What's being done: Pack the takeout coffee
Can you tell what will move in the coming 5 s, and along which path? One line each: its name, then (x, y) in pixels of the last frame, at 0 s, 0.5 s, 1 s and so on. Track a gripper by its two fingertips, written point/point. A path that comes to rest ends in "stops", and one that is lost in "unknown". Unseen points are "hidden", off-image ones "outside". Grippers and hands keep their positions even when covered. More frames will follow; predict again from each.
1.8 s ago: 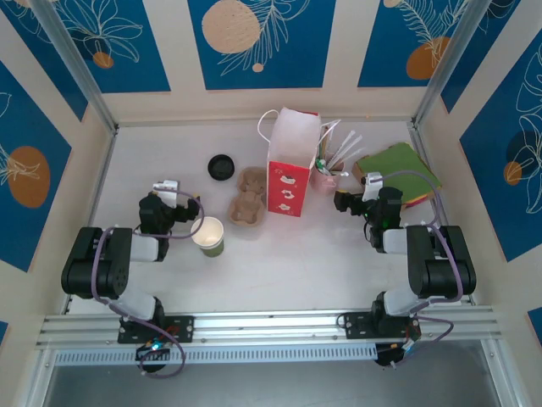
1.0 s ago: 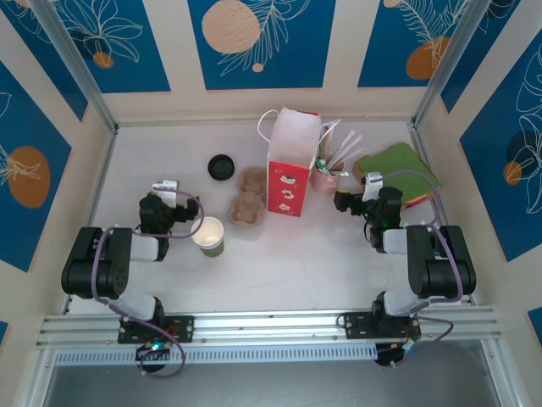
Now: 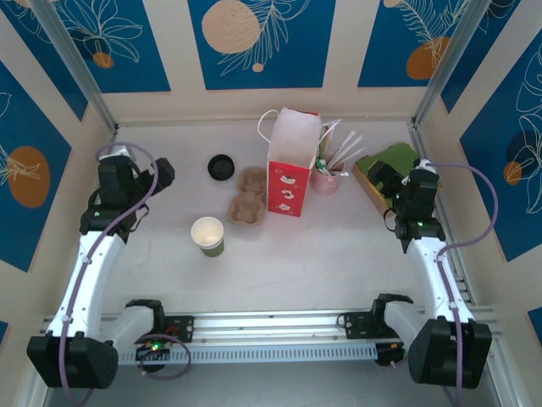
robot's left gripper: (136, 182)/(164, 166) (145, 220)/(175, 204) (148, 230)/(178, 221) (175, 235)/(193, 232) (186, 232)/(196, 230) (189, 231)/(196, 230) (191, 233)/(194, 233) (191, 232)/(191, 232) (184, 229)/(184, 229) (185, 233)/(185, 233) (185, 234)/(185, 234)
robot's right gripper: (379, 167)/(403, 184) (357, 172)/(378, 188) (298, 198)/(327, 197) (280, 216)/(309, 205) (282, 215)/(311, 202) (283, 214)/(312, 201) (283, 214)/(312, 201) (281, 216)/(310, 203) (275, 217)/(304, 204) (238, 226)/(258, 219) (219, 219)/(228, 219)

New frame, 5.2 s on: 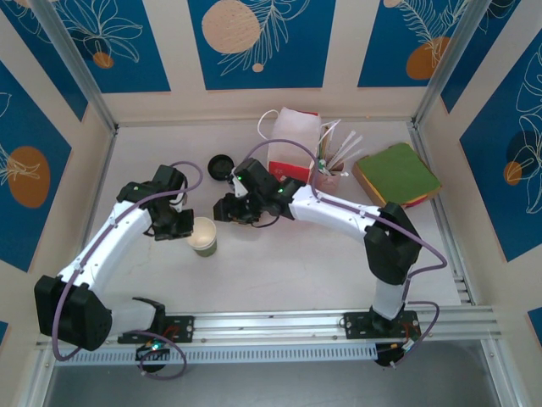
green paper cup: (202, 235) (202, 236) (203, 234) (202, 235) (203, 234) (203, 234) (202, 233) (202, 231) (201, 225) (199, 211) (218, 207)
robot's left gripper: (185, 234)/(185, 234) (185, 234)/(185, 234) (186, 234)/(186, 234) (186, 234)/(186, 234) (186, 234)/(186, 234) (186, 234)/(186, 234) (188, 233)/(188, 233) (188, 231)/(188, 231) (185, 227)/(185, 227) (176, 209)/(176, 209) (198, 206)/(198, 206)
robot's right gripper: (216, 218)/(225, 219) (215, 222)/(223, 224) (211, 226)/(219, 227) (212, 227)/(219, 228) (214, 226)/(221, 226) (212, 226)/(218, 227) (211, 227)/(219, 228) (210, 227)/(220, 229) (211, 224)/(224, 225) (224, 203)/(244, 201) (263, 200)/(293, 198)

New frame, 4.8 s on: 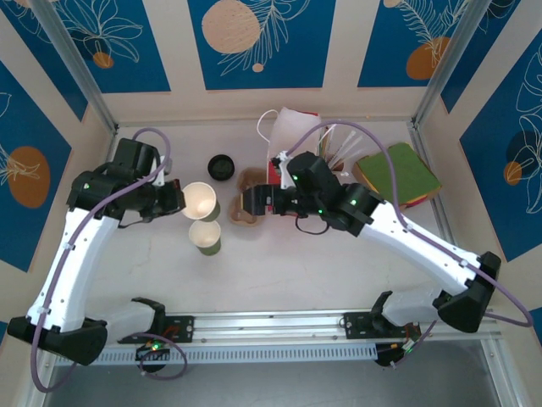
green paper cup: (201, 202) (243, 215) (277, 241) (281, 246) stops
robot's left gripper: (182, 204)/(182, 204) (227, 213)/(227, 213) (262, 236)/(262, 236) (267, 244)/(267, 244) (266, 245)/(268, 246) (256, 239)/(272, 240) (221, 207)/(254, 203) (201, 189)/(230, 184) (202, 180)/(217, 177) (208, 171)/(218, 170) (206, 171)/(215, 171)
robot's right gripper: (246, 199)/(272, 196) (298, 210)/(329, 213) (322, 213)/(354, 220) (327, 209)/(357, 216) (323, 209)/(352, 215) (319, 207)/(348, 214) (314, 201)/(342, 205) (299, 202)/(329, 205) (288, 200)/(319, 202) (290, 201)/(321, 204) (293, 199)/(324, 202)

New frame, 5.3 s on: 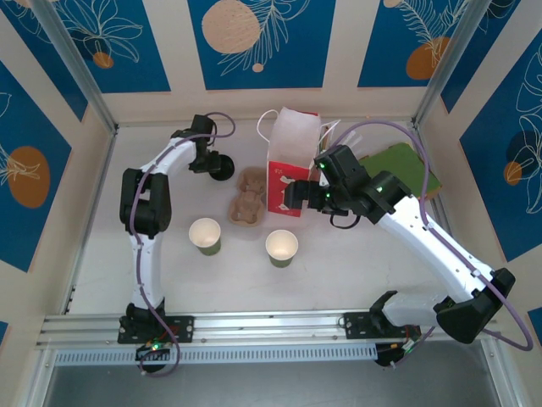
black cup lid: (221, 167) (223, 168) (221, 173) (220, 178) (219, 182) (219, 179) (220, 176) (222, 171) (230, 175) (240, 182) (250, 188)
black cup lid: (221, 168) (223, 169) (221, 174) (220, 179) stops
robot's left gripper: (206, 170)/(213, 169) (209, 171)/(213, 171) (210, 170)/(211, 170) (207, 179)/(207, 179) (204, 183)/(211, 183) (206, 180)/(209, 179) (207, 180)/(207, 180) (208, 175)/(208, 175) (208, 190)/(208, 190) (218, 204)/(218, 204) (242, 202)/(242, 202)
robot's right gripper: (291, 198)/(323, 202) (291, 196)/(322, 200) (290, 196)/(322, 200) (287, 198)/(318, 201) (286, 199)/(318, 202) (286, 199)/(318, 202) (286, 199)/(318, 202) (286, 199)/(317, 202) (280, 196)/(311, 195) (276, 191)/(301, 187) (266, 181)/(281, 187)

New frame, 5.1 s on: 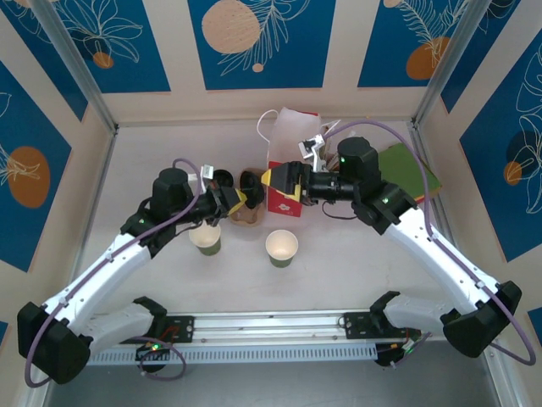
black cup lid: (252, 189) (247, 178) (244, 175) (243, 174) (243, 174) (242, 175) (244, 176) (262, 186) (272, 209) (279, 234) (279, 241)
robot's left gripper: (244, 198)/(244, 198) (242, 186)/(242, 186) (241, 185)/(241, 185) (241, 185)/(241, 185) (240, 184)/(240, 184) (240, 185)/(240, 185) (238, 190)/(239, 182) (219, 203)/(229, 183) (206, 215)/(232, 200) (200, 219)/(230, 209) (196, 220)/(227, 210)
robot's right gripper: (264, 179)/(278, 187) (259, 171)/(267, 187) (254, 162)/(258, 181) (248, 165)/(251, 184) (246, 165)/(249, 183) (244, 168)/(247, 184) (246, 169)/(248, 184) (263, 179)/(271, 190) (276, 209)/(291, 211) (277, 238)/(296, 229) (276, 247)/(294, 234)

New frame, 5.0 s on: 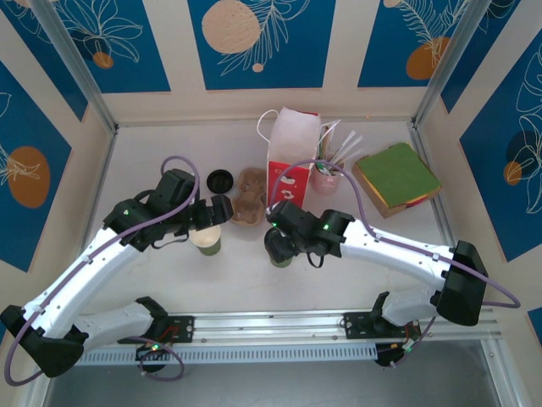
robot's left gripper: (196, 220)/(227, 210) (196, 219)/(227, 210) (196, 219)/(227, 210) (196, 219)/(227, 210) (196, 219)/(227, 210) (196, 219)/(227, 210) (197, 220)/(228, 210) (198, 219)/(229, 209) (207, 220)/(237, 211) (245, 235)/(263, 234) (261, 238)/(272, 238)
robot's right gripper: (276, 247)/(294, 234) (275, 248)/(294, 234) (275, 249)/(294, 235) (275, 250)/(294, 236) (276, 250)/(295, 236) (276, 249)/(295, 235) (277, 251)/(296, 237) (275, 253)/(299, 236) (276, 239)/(300, 226) (296, 243)/(310, 241) (296, 241)/(306, 241)

